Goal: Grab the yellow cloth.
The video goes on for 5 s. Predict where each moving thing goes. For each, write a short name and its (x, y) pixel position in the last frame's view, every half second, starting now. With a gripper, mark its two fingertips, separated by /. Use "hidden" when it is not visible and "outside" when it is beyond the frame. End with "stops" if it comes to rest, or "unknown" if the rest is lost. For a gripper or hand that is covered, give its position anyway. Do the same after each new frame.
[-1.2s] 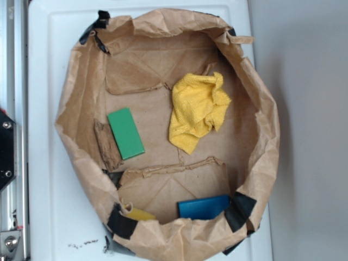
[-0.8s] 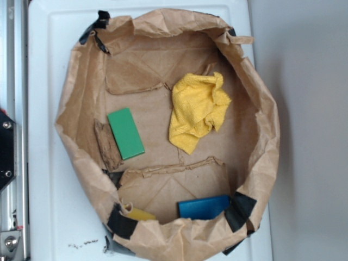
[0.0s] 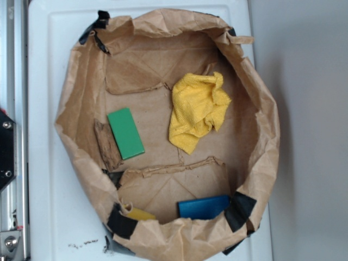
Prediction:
yellow cloth: (197, 109) (197, 109) (197, 109) (197, 109) (197, 109) (197, 109) (197, 109) (199, 110) (203, 110) (197, 112) (191, 114)
robot's right gripper: outside outside outside (0, 78)/outside (107, 115)/(117, 181) (170, 106)/(184, 164) (171, 106)/(185, 163) (201, 100)/(217, 149) (210, 90)/(225, 132) (217, 104)/(227, 132) (182, 121)/(187, 137)

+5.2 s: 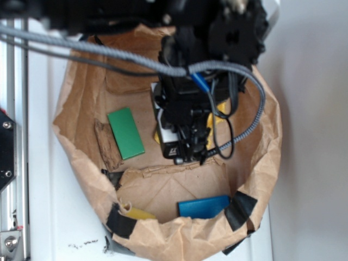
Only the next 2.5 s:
yellow cloth: (189, 115) (189, 115) (189, 115) (188, 119) (192, 115) (194, 126)
robot's right gripper: (171, 120)/(175, 136) (181, 104)/(189, 129) (187, 91)/(201, 140) (171, 90)/(179, 135) (183, 95)/(190, 128) (177, 120)/(182, 140)

